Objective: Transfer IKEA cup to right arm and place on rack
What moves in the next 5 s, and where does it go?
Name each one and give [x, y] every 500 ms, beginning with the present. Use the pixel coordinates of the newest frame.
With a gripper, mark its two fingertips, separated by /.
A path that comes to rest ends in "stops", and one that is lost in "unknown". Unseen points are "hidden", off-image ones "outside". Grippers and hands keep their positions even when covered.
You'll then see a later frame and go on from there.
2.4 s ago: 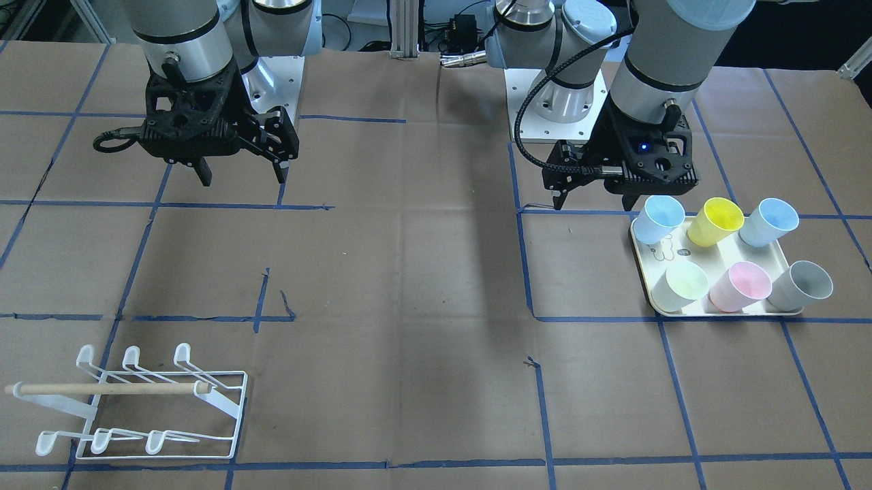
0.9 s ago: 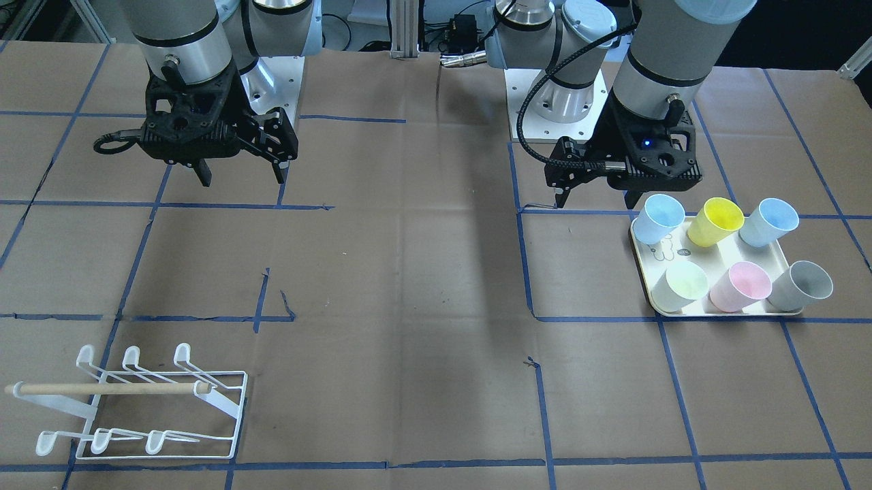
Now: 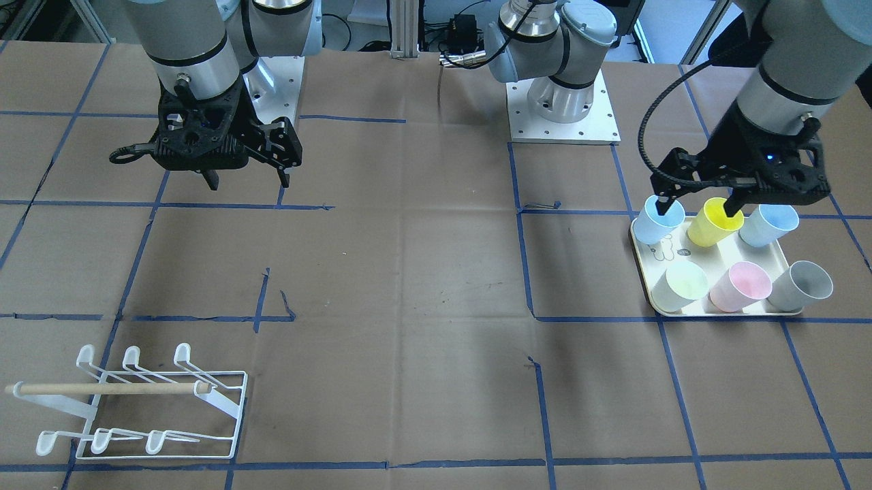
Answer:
white cup: [680, 286] [680, 286] [680, 286] [680, 286] [680, 286] [680, 286] [680, 287] [691, 288] [739, 276] [776, 259] [720, 301]
robot's left gripper: [721, 212]/[660, 211] [759, 215]/[701, 212] [741, 243]/[687, 241] [715, 267]/[666, 266] [692, 276]/[645, 275] [688, 274]/[642, 274] [678, 277]/[650, 276] [677, 279]/[676, 279] [731, 258]/[730, 258] [765, 242]/[763, 242] [718, 284]/[716, 284]
robot's right gripper: [284, 182]/[220, 184] [284, 182]/[220, 184] [281, 182]/[217, 185] [281, 182]/[216, 184] [281, 182]/[216, 184] [281, 182]/[216, 184] [281, 182]/[217, 184] [284, 190]/[219, 192] [290, 212]/[230, 205] [305, 229]/[254, 221] [324, 232]/[287, 232]

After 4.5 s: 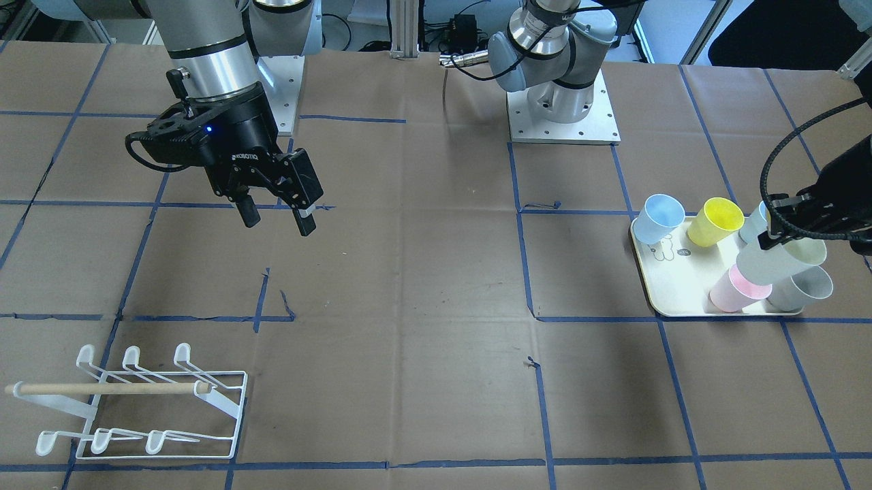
white cup: [779, 257] [715, 304] [641, 332] [546, 315] [474, 296] [453, 272] [433, 249] [428, 245] stops
robot's left gripper: [763, 244]/[762, 244] [712, 288]/[711, 287] [627, 313]/[626, 312] [522, 306]/[520, 305] [460, 256]/[459, 254] [435, 225]/[434, 223] [433, 222]/[432, 221] [428, 220]/[427, 218] stops
robot's right gripper: [307, 230]/[257, 223] [326, 231]/[290, 232] [338, 207]/[319, 218] [334, 183]/[332, 196] [331, 185]/[336, 193] [353, 181]/[354, 188] [376, 199]/[375, 202] [393, 226]/[389, 226] [404, 247]/[399, 243] [408, 254]/[403, 248] [414, 253]/[407, 247]

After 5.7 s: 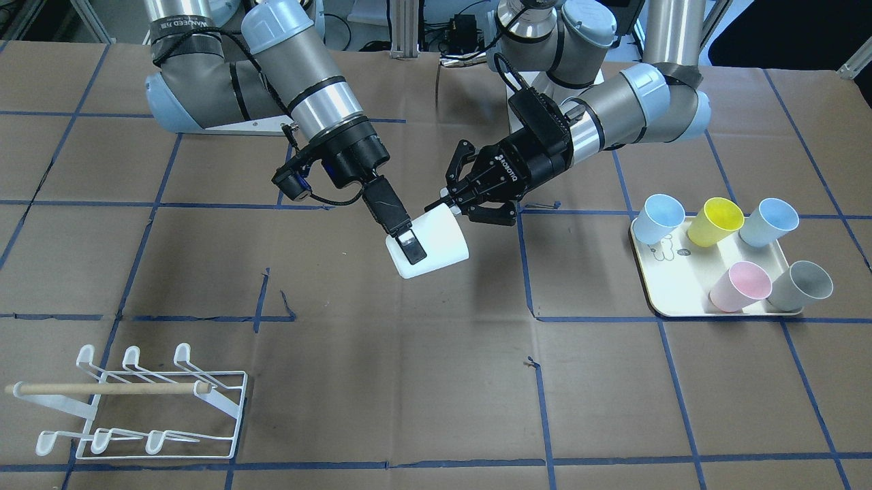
white cup: [428, 244] [428, 244] [428, 244] [428, 244] [429, 244] [429, 244] [429, 244] [394, 263] [347, 288] [275, 318] [189, 361]
robot's left gripper: [427, 217]/[426, 216] [427, 218]/[426, 216] [427, 218]/[426, 217] [427, 218]/[426, 216] [427, 218]/[427, 216] [431, 220]/[425, 212] [446, 230]/[422, 193] [504, 252]/[462, 198] [560, 279]/[509, 230] [609, 328]/[548, 293] [622, 337]/[554, 317]
robot's right gripper: [418, 257]/[411, 251] [418, 259]/[412, 254] [418, 259]/[413, 254] [419, 259]/[413, 254] [419, 260]/[414, 255] [419, 260]/[414, 255] [420, 260]/[414, 255] [406, 270]/[402, 265] [348, 298]/[341, 297] [280, 328]/[252, 332] [189, 362]/[142, 366]

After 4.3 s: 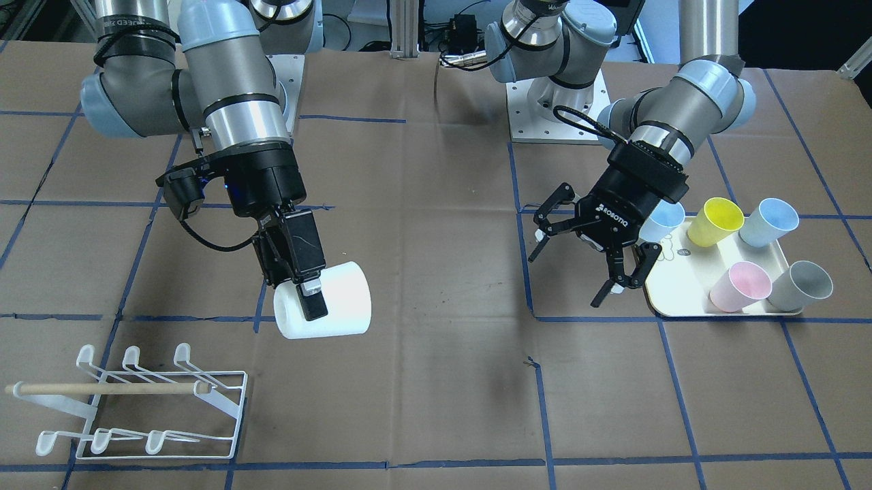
white cup: [323, 301] [223, 336] [159, 391] [112, 439] [123, 436] [133, 433] [146, 438] [159, 448] [168, 455] stops
robot's left gripper: [589, 305]/[531, 263] [616, 345]/[550, 317] [634, 296]/[566, 283] [643, 203]/[577, 198] [641, 170]/[577, 166] [686, 167]/[627, 163] [716, 165]/[664, 161] [700, 179]/[651, 176] [669, 204]/[624, 203] [663, 216]/[620, 215] [658, 216]/[624, 216]
robot's right gripper: [316, 315]/[299, 316] [230, 345]/[192, 349] [162, 390]/[107, 395] [130, 452]/[66, 457] [142, 451]/[83, 455] [154, 445]/[98, 449] [161, 442]/[100, 446] [164, 437]/[87, 442] [151, 412]/[66, 419] [158, 331]/[70, 340] [218, 241]/[153, 258]

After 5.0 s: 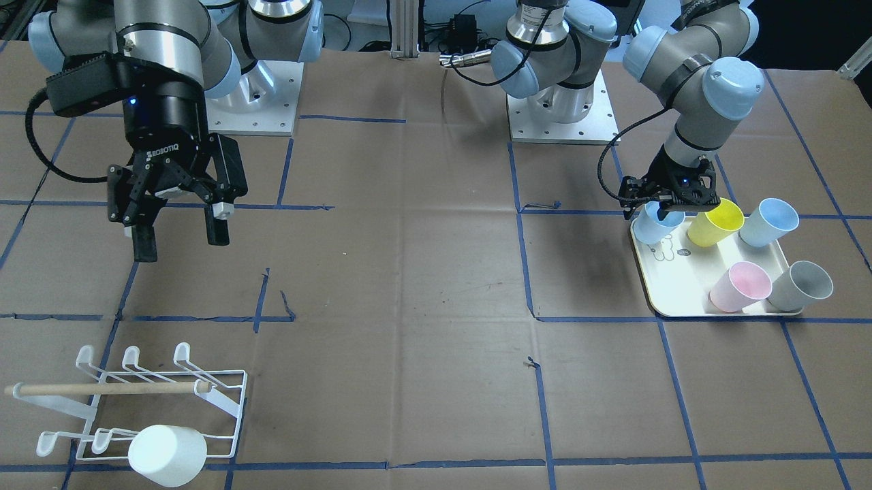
light blue cup: [658, 220] [665, 220] [672, 219] [712, 216] [722, 244] [732, 272] [658, 274] [575, 272] [495, 271] [469, 270] [443, 270]
robot's left gripper: [660, 216]/[624, 215] [639, 216]/[636, 216] [657, 211]/[655, 211] [707, 197]/[705, 197] [755, 199]/[754, 199] [725, 248]/[723, 248] [652, 278]/[650, 276] [545, 262]/[543, 260] [490, 237]/[489, 235] [465, 251]/[464, 249] [441, 246]/[440, 244]
robot's right gripper: [214, 246]/[148, 262] [254, 202]/[220, 226] [263, 190]/[259, 215] [266, 191]/[282, 210] [268, 203]/[286, 216] [269, 206]/[287, 218] [268, 205]/[287, 218] [279, 208]/[295, 217] [313, 188]/[323, 198] [341, 173]/[351, 184] [363, 195]/[369, 198]

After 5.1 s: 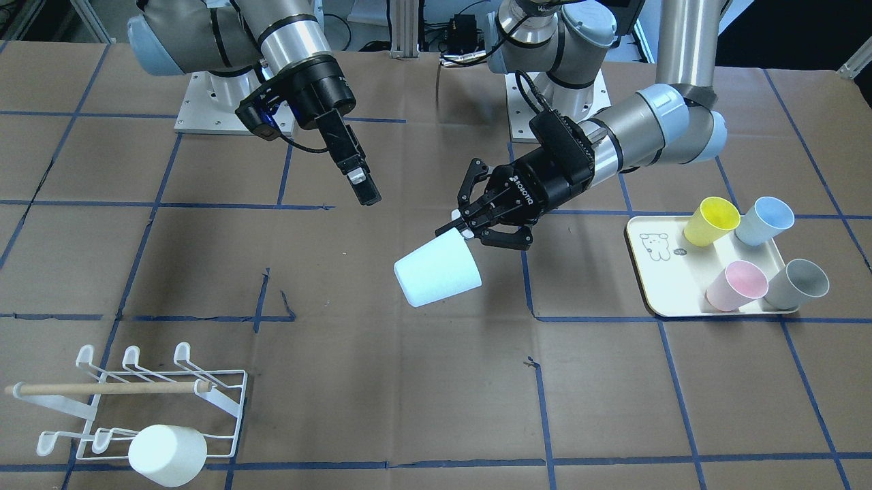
light blue cup: [437, 270] [435, 263] [434, 256] [432, 251] [432, 252] [432, 252] [432, 252] [433, 253] [435, 252] [438, 250] [441, 248]
robot's left gripper: [438, 240]/[437, 238] [433, 224]/[432, 222] [433, 223]/[431, 221] [433, 223]/[431, 221] [433, 224]/[431, 222] [433, 224]/[431, 222] [433, 224]/[432, 222] [434, 225]/[433, 223] [434, 226]/[433, 224] [436, 228]/[434, 224] [449, 241]/[432, 213]
robot's right gripper: [368, 201]/[374, 202] [388, 215]/[389, 214] [397, 230]/[395, 228] [404, 243]/[398, 240] [405, 254]/[400, 250] [411, 270]/[405, 263] [418, 270]/[411, 263] [421, 269]/[413, 262] [424, 272]/[417, 266] [431, 268]/[425, 263] [432, 267]/[425, 263]

